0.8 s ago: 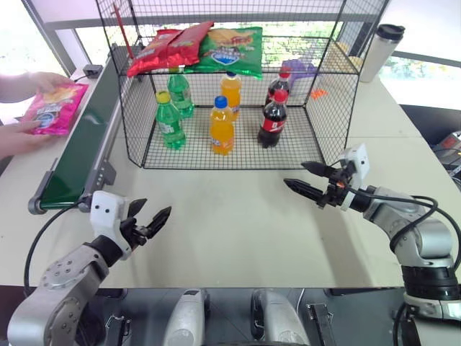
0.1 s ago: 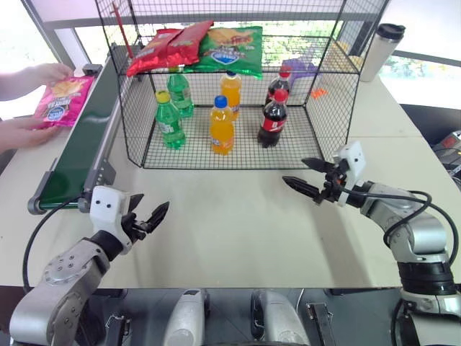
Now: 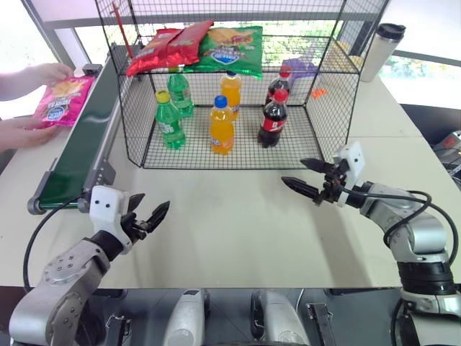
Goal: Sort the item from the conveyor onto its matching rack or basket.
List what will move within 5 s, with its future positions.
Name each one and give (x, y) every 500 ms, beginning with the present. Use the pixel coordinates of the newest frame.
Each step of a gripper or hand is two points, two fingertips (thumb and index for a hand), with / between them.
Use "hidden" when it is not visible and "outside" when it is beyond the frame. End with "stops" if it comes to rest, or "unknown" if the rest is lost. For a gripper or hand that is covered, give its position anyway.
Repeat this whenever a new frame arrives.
pink chip bag: (64, 102) (76, 82) (101, 70) (107, 83) (97, 105) (84, 131) (75, 152) (69, 171) (65, 175) (41, 170) (37, 110)
left gripper: (145, 193)/(170, 201) (142, 194)/(167, 202) (140, 194)/(165, 202) (136, 196)/(163, 204) (114, 203)/(136, 208) (72, 225)/(58, 211) (58, 227)/(31, 205) (63, 214)/(39, 192) (59, 202)/(51, 191) outside outside
right gripper: (300, 161)/(281, 178) (297, 161)/(279, 178) (296, 161)/(278, 177) (296, 159)/(277, 175) (283, 154)/(267, 173) (241, 155)/(232, 180) (228, 155)/(220, 182) (233, 154)/(223, 181) (237, 154)/(226, 180) (240, 154)/(227, 179) (245, 142)/(234, 164)
hand on the left: (44, 121)/(61, 127) (56, 99)/(69, 106) (82, 82)/(92, 91) outside (26, 133)/(30, 137) outside outside outside outside outside outside
hand on the right: (66, 78)/(73, 75) (76, 60)/(83, 59) (97, 49)/(105, 47) outside outside outside outside outside outside outside outside

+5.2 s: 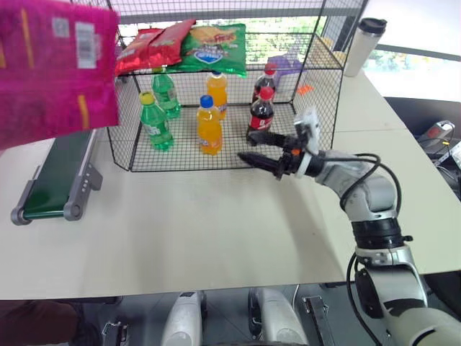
pink chip bag: (45, 72) (119, 67) (148, 66) (156, 78) (181, 77) (209, 63) (237, 50) (268, 36) (295, 25) (286, 43) (279, 45)
left gripper: outside (65, 7)/(72, 4) (92, 15)/(98, 12) (98, 32)/(107, 35) (94, 28)/(113, 49) (104, 54)/(121, 69) (114, 80)/(129, 89) (119, 96)/(133, 100) (128, 105)/(143, 109) (155, 130)/(169, 139) (163, 133)/(177, 141)
right gripper: (248, 135)/(237, 154) (258, 96)/(250, 118) (232, 86)/(227, 106) (222, 88)/(217, 89) (232, 86)/(228, 86) (245, 75)/(242, 73) (259, 64)/(255, 60) (278, 49)/(275, 44) (308, 32)/(309, 25) (288, 43)/(288, 36) (272, 40)/(281, 30)

